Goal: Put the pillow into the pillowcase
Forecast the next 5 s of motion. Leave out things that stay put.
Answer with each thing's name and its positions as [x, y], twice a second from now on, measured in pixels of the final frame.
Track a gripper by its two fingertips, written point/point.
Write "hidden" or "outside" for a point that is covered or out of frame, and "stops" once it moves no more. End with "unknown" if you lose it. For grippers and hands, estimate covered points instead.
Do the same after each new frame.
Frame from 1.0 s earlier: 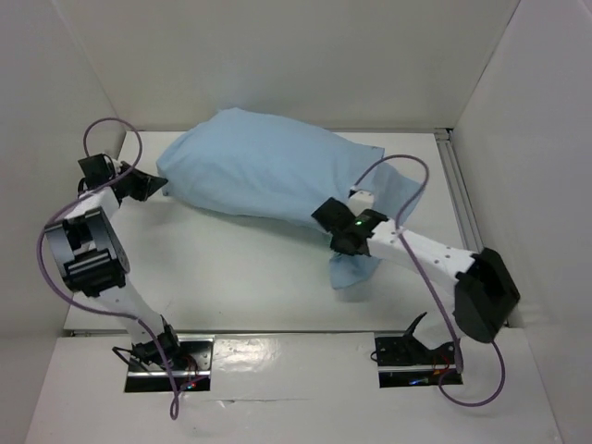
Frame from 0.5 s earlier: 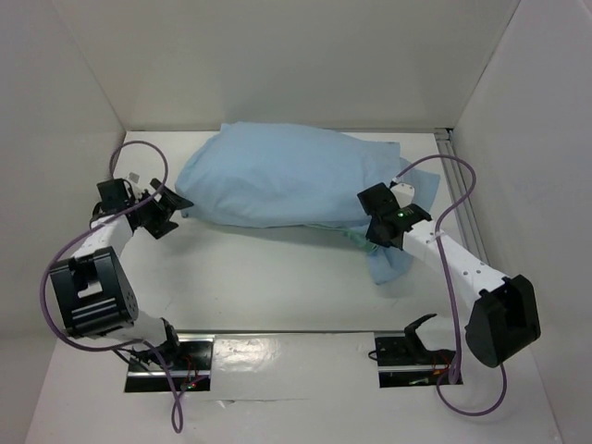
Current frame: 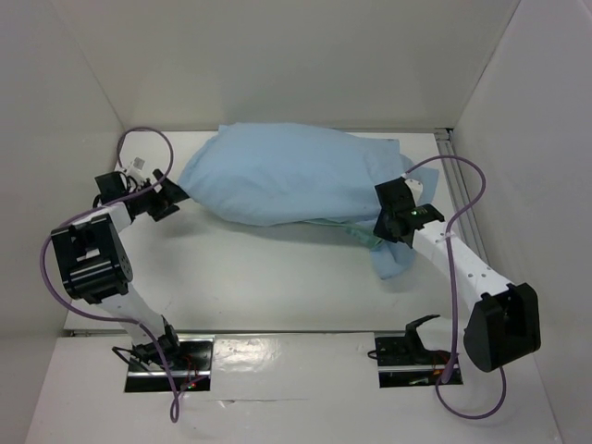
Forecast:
pillow in green and blue pillowcase: [303, 179] [304, 179] [306, 181] [298, 175] [282, 182] [283, 185] [288, 180] [283, 164] [280, 155] stops
robot's left gripper: [180, 207]/[192, 194] [178, 193]/[191, 186] [190, 195]/[198, 190] [197, 183]/[197, 183] [138, 141]/[138, 141] [124, 142]/[124, 142] [142, 111]/[142, 111] [152, 157]/[170, 146] [149, 203]/[163, 188] [157, 212]/[169, 196] [169, 211]/[171, 207]
robot's right gripper: [384, 233]/[384, 233] [383, 234]/[384, 234] [383, 233]/[383, 233] [384, 216]/[384, 216] [397, 165]/[398, 165] [421, 184]/[422, 184] [409, 158]/[410, 158] [391, 127]/[421, 138] [376, 169]/[404, 179] [373, 192]/[401, 201] [368, 202]/[386, 207]

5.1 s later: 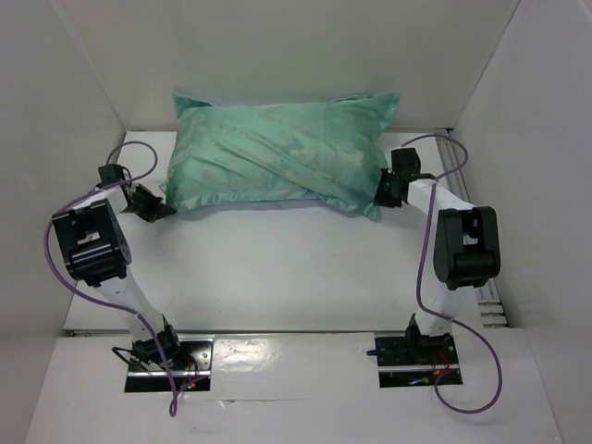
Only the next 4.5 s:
pillow in green and blue pillowcase: [280, 154] [282, 149] [283, 152] [283, 153] [284, 151] [284, 151] [276, 195] [280, 223] [285, 216] [300, 206]
robot's left gripper: [173, 211]/[173, 211] [138, 172]/[142, 164] [171, 245]/[180, 223] [179, 240]/[181, 219] [177, 216]/[176, 209] [144, 171]/[144, 171] [122, 190]/[116, 177] [110, 151]/[116, 130] [176, 216]/[190, 197] [204, 182]/[221, 167]
robot's right gripper: [375, 203]/[376, 203] [399, 150]/[399, 150] [400, 163]/[400, 163] [398, 163]/[398, 163] [398, 164]/[398, 164] [405, 147]/[405, 147] [410, 177]/[424, 184] [425, 125]/[457, 140] [338, 201]/[366, 206] [365, 172]/[395, 182]

